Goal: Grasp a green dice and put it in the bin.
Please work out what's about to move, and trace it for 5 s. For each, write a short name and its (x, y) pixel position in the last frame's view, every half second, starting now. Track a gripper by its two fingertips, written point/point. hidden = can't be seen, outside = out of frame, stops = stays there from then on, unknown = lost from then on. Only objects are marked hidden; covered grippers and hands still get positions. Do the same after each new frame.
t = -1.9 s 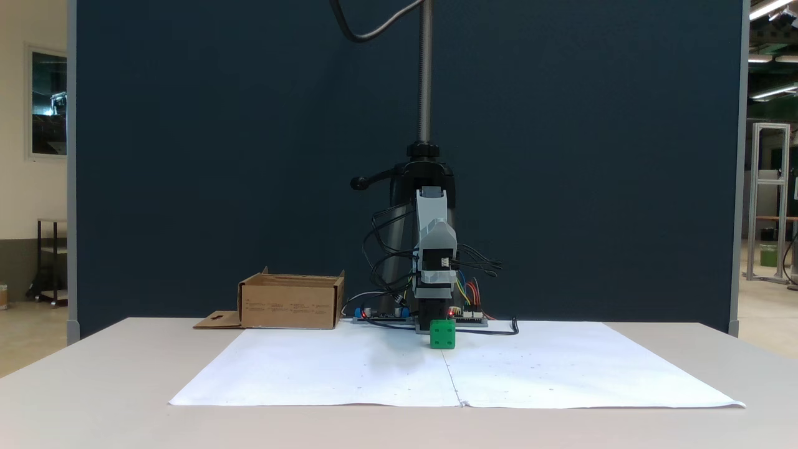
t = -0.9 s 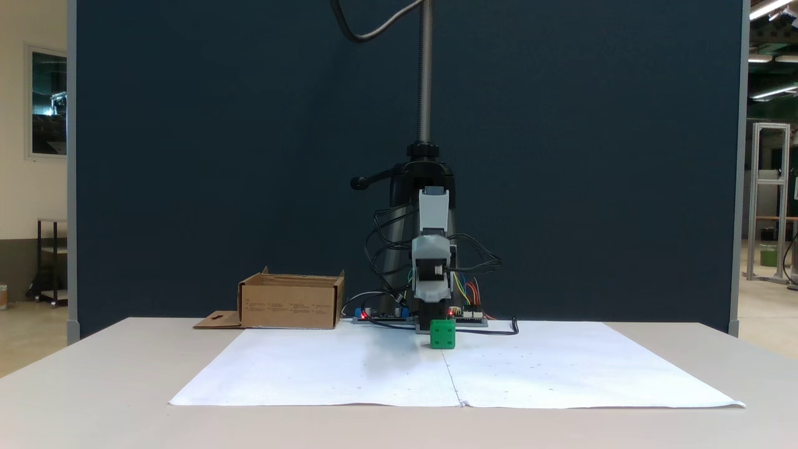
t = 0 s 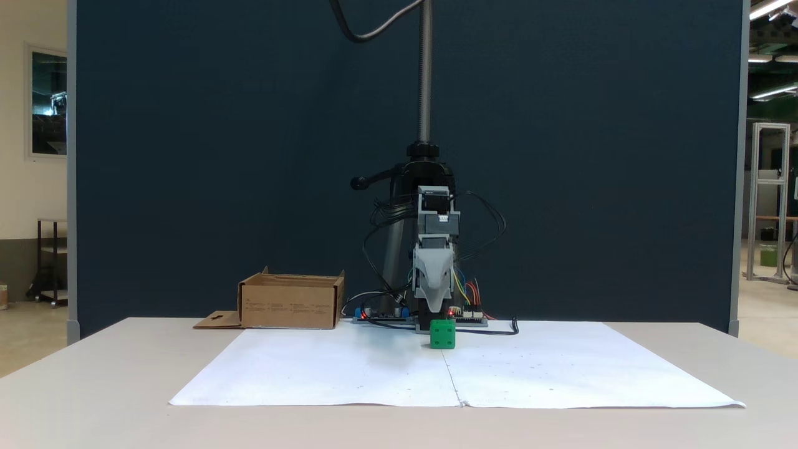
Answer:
gripper: (438, 285)/(439, 304) (442, 300)/(441, 302) (441, 298)/(442, 298) (443, 304)/(443, 302) (444, 315)/(443, 308) (446, 323)/(444, 313) (449, 330)/(446, 318) (447, 335)/(445, 322) (445, 342)/(444, 327) (445, 349)/(445, 334) (444, 355)/(445, 343)

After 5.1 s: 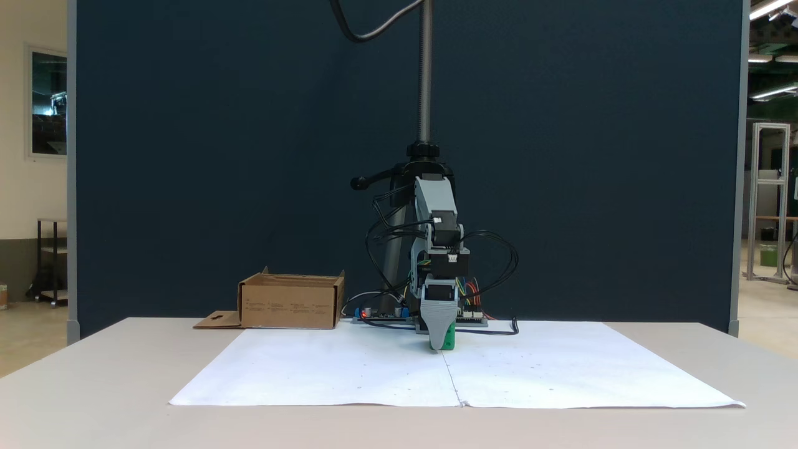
green dice: (443, 334) (443, 335) (443, 335) (444, 326) (384, 287) (301, 259) (291, 266) hidden hidden hidden hidden
gripper: (443, 357)/(444, 344) (443, 353)/(444, 344) (444, 353)/(445, 347) (445, 347)/(446, 345) (373, 291)/(381, 302) (274, 261)/(287, 273) (270, 271)/(284, 281) (261, 283)/(285, 297) (254, 231)/(277, 254) (363, 214)/(377, 249) (438, 250)/(440, 283)

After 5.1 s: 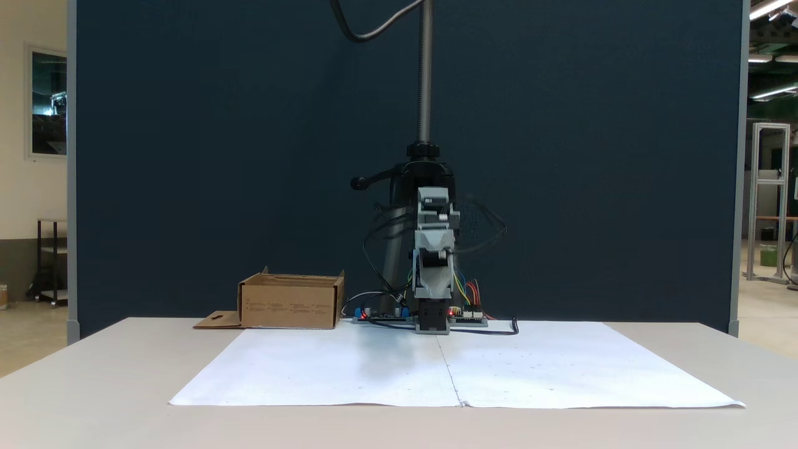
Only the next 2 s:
gripper: (439, 247)/(441, 282) (443, 318)/(443, 345) (448, 285)/(447, 321) (447, 251)/(447, 292) (443, 227)/(443, 268)

